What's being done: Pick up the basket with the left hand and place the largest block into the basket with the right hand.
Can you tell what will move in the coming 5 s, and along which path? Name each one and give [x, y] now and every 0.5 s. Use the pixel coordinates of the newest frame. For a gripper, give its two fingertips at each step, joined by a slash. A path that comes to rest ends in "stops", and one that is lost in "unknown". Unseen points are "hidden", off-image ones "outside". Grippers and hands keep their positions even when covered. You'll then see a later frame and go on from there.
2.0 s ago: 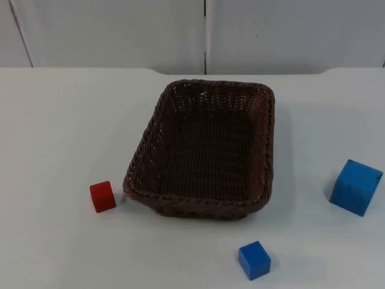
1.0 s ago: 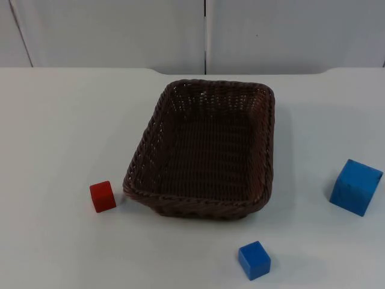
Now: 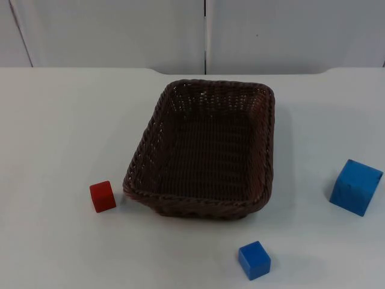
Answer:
brown wicker basket: [205, 151] [205, 151] [205, 151] [205, 151] [205, 151] [205, 151] [205, 151] [205, 151] [205, 126] [205, 84] [206, 43]
robot's left gripper: outside outside outside [16, 29]/[77, 26] [106, 73]/[157, 73] [140, 115]/[187, 112] [147, 145]/[192, 142] [149, 152]/[192, 149] [168, 152]/[175, 151] [168, 92]/[175, 91] [159, 40]/[167, 38]

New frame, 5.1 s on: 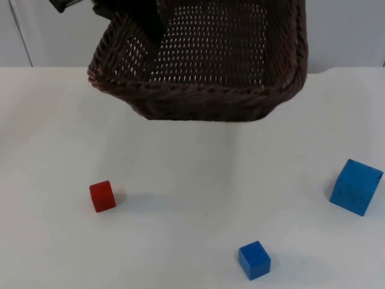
brown wicker basket: [206, 35] [177, 87] [155, 145] [152, 157] [153, 156] [154, 155] [155, 155] stops
robot's left gripper: [157, 34]/[166, 31] [116, 83]/[126, 79] [86, 160]/[96, 156] [87, 161]/[97, 158] [88, 161]/[98, 157] stops
robot's right gripper: outside outside outside outside outside outside outside outside outside [376, 172]/outside [349, 198]/[378, 164]

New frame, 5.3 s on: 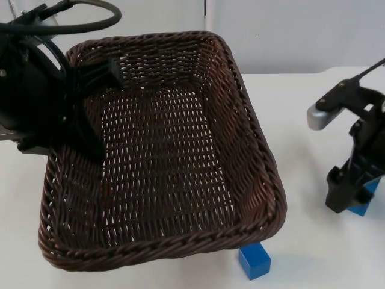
large blue cube: [356, 187] [361, 167] [367, 146] hidden hidden hidden hidden [249, 37] [178, 45] [175, 72] [163, 98]
robot's right gripper: [338, 208]/[365, 175] [331, 214]/[356, 183] [344, 179]/[361, 162] outside outside outside [355, 73]/[375, 53] [205, 44]/[228, 28] [145, 57]/[169, 44] [145, 65]/[173, 50] [184, 35]/[212, 15]

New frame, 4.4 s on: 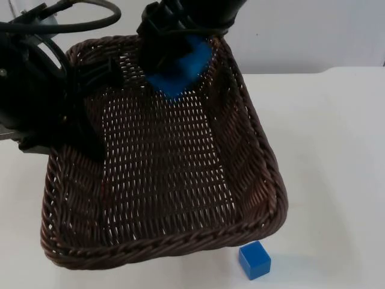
brown wicker basket: [158, 151] [157, 155] [156, 156] [156, 157] [155, 159] [160, 167] [191, 152] [203, 141] [210, 144] [214, 145] [215, 145]
large blue cube: [178, 66] [162, 98] [163, 98] [164, 99] [164, 101] [170, 111] [194, 109] [203, 107] [206, 114] [210, 117] [211, 117]
robot's left gripper: [92, 159]/[101, 155] [92, 161]/[101, 156] [91, 160]/[100, 156] [92, 160]/[102, 156] [93, 161]/[102, 157] [97, 170]/[106, 166] [142, 155]/[150, 152] [156, 151]/[162, 149] [157, 146]/[169, 141] [157, 148]/[171, 142] [149, 121]/[164, 116]
robot's right gripper: [146, 65]/[173, 50] [172, 60]/[198, 39] outside outside outside outside outside outside outside stops

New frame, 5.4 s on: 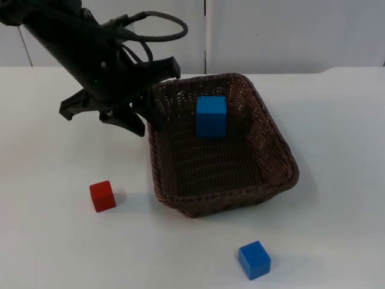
robot's left gripper: [148, 132]/[163, 127] [161, 137]/[178, 133] [163, 147]/[184, 144] [118, 58]/[141, 54] outside outside outside outside outside outside outside

